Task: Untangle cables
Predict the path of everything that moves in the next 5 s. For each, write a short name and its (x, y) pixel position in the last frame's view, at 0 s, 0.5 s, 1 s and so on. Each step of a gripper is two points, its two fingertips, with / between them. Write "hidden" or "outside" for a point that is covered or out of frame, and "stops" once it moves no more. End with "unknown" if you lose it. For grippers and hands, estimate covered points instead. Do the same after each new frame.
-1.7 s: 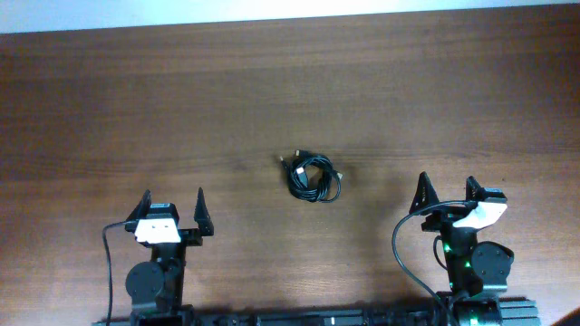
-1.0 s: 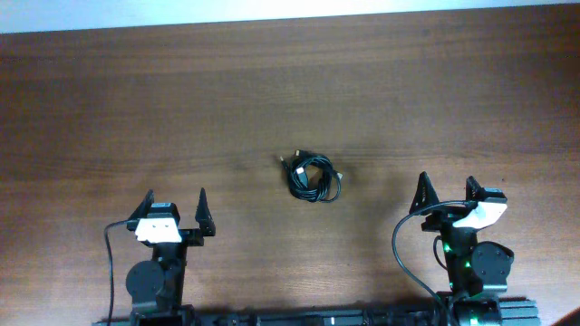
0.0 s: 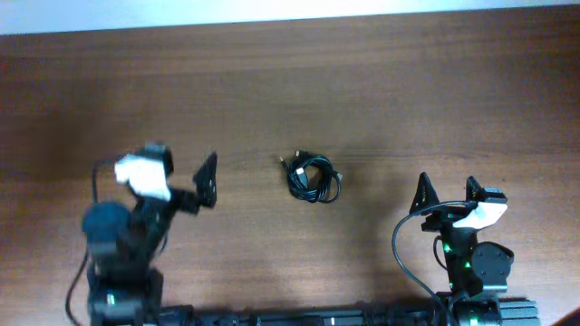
black cable bundle: (311, 177) (305, 171) (300, 165) (295, 159) (288, 170) (273, 145) (277, 167) (269, 165) (256, 152) (288, 181) (290, 183)
robot's left gripper: (161, 147)/(211, 156) (289, 124)/(318, 151) (299, 136)/(317, 165) (284, 139)/(284, 139) (250, 157)/(277, 156) (251, 136)/(251, 136) (236, 162)/(263, 170) (263, 215)/(279, 177) (243, 161)/(245, 160) (271, 178)/(272, 179) (266, 153)/(288, 173)
robot's right gripper: (423, 173)/(466, 177) (423, 173)/(466, 178) (424, 173)/(466, 178) (424, 173)/(466, 178) (424, 173)/(466, 178) (424, 173)/(466, 178) (388, 191)/(415, 181) (379, 199)/(404, 186) (378, 200)/(408, 185) (314, 197)/(324, 170) (306, 184)/(306, 184)

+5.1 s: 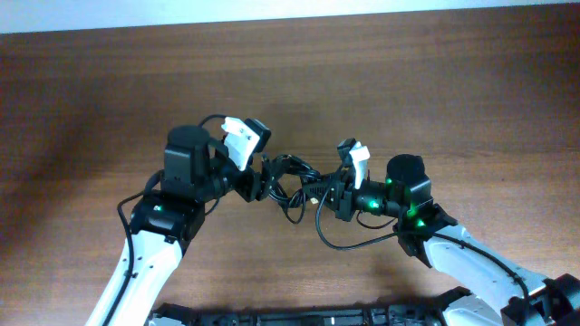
black cable bundle: (290, 183) (291, 183) (288, 185) (284, 189) (280, 193) (278, 201) (276, 208) (262, 193) (282, 192) (288, 180) (295, 167)
robot's left gripper: (264, 143)/(289, 165) (263, 144)/(282, 159) (266, 152)/(266, 152) (266, 135)/(266, 135) (266, 140)/(286, 149) (267, 173)/(284, 188) (272, 176)/(273, 176) (258, 158)/(259, 158) (278, 160)/(286, 163) (241, 187)/(281, 178) (309, 209)/(317, 207)
robot's right gripper: (306, 185)/(306, 184) (306, 187)/(306, 187) (304, 190)/(305, 188) (292, 205)/(312, 181) (301, 183)/(302, 182) (305, 207)/(305, 207) (301, 202)/(301, 202) (296, 208)/(311, 181) (302, 181)/(303, 180) (310, 169)/(324, 165) (378, 156)/(400, 163)

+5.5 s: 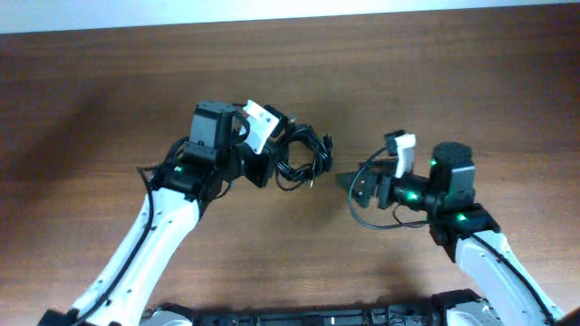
black cable bundle: (302, 155) (301, 159) (291, 156) (281, 159) (290, 173) (306, 176) (309, 173) (262, 108) (268, 107) (290, 133) (302, 159)
robot's left gripper: (284, 150)/(285, 151) (281, 161)/(288, 168) (272, 163)/(291, 160) (260, 153)/(262, 154) (281, 167)/(282, 169) (298, 172)/(300, 174) (294, 166)/(295, 168) (253, 107)/(255, 108) (255, 163)/(257, 164) (276, 135)/(279, 136) (289, 156)/(291, 158)
robot's right gripper: (338, 176)/(359, 166) (315, 170)/(315, 170) (313, 163)/(313, 163) (337, 154)/(351, 136) (304, 157)/(318, 146) (321, 150)/(336, 144) (383, 135)/(408, 140) (397, 125)/(412, 127) (338, 163)/(356, 158) (311, 153)/(333, 154) (314, 158)/(320, 158)

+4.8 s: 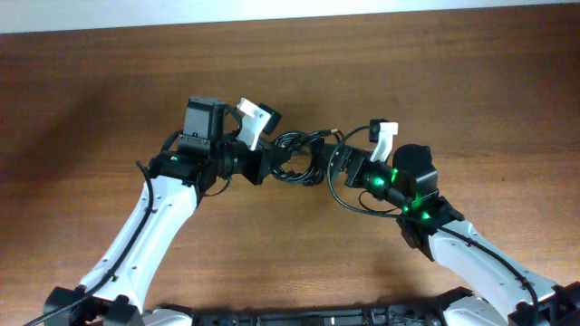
black cable bundle: (302, 158) (306, 153) (303, 147) (273, 167) (293, 183) (301, 179) (304, 169) (303, 167) (299, 172) (295, 177) (296, 179)
robot's left gripper: (286, 153)/(288, 155) (266, 141)/(297, 156) (285, 161)/(304, 149) (254, 148)/(257, 149) (300, 165)/(301, 168) (225, 133)/(267, 144) (282, 167)/(297, 165) (269, 156)/(272, 157) (292, 170)/(293, 172) (279, 168)/(281, 170) (302, 183)/(304, 185)
robot's right gripper: (315, 147)/(337, 151) (321, 154)/(322, 154) (316, 152)/(316, 152) (339, 141)/(358, 138) (314, 178)/(319, 171) (322, 158)/(322, 158) (323, 157)/(323, 157) (332, 145)/(339, 146) (308, 146)/(316, 141) (305, 154)/(318, 146) (305, 158)/(320, 149)

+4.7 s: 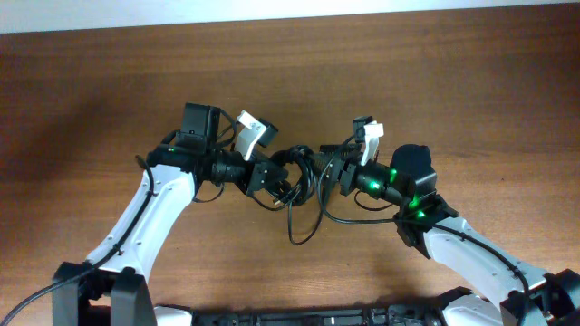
black cable bundle: (294, 179) (297, 179) (295, 157) (299, 170) (303, 183) (313, 174) (326, 159) (313, 148) (290, 144) (294, 151) (274, 140)
robot's left gripper: (283, 172)/(286, 173) (292, 175)/(294, 176) (279, 155)/(279, 157) (271, 142)/(272, 143) (282, 174)/(283, 175) (302, 186)/(304, 190) (269, 157)/(298, 144) (314, 163)/(319, 154) (275, 132)/(275, 132) (267, 144)/(267, 144) (248, 123)/(249, 123)
robot's right gripper: (305, 157)/(319, 149) (320, 157)/(340, 157) (406, 126)/(426, 142) (352, 141)/(372, 138) (329, 155)/(346, 137) (318, 182)/(318, 181) (338, 136)/(338, 136) (338, 136)/(338, 136) (340, 139)/(357, 136) (313, 165)/(330, 149) (270, 186)/(295, 149)

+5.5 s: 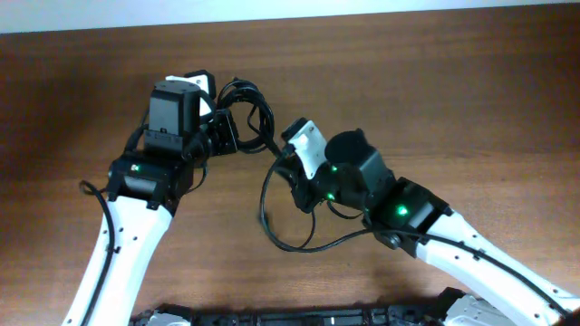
black cable bundle: (255, 129) (284, 131) (299, 132) (289, 133) (298, 149) (328, 174) (338, 165) (334, 142) (310, 117) (282, 98) (263, 83)
robot's left gripper: (227, 121)/(228, 121) (260, 121)/(261, 121) (296, 129)/(296, 129) (240, 115)/(241, 115) (293, 149)/(293, 150) (312, 167)/(312, 168) (322, 172)/(322, 173) (315, 155)/(315, 156) (286, 100)/(286, 99) (271, 82)/(270, 81) (244, 74)/(244, 74)
robot's right gripper: (275, 165)/(275, 165) (277, 140)/(277, 140) (284, 124)/(292, 124) (308, 100)/(336, 105) (352, 132)/(370, 111) (333, 135)/(346, 103) (363, 77)/(399, 74) (430, 86)/(458, 103) (368, 128)/(393, 145) (313, 143)/(334, 131) (274, 124)/(297, 121)

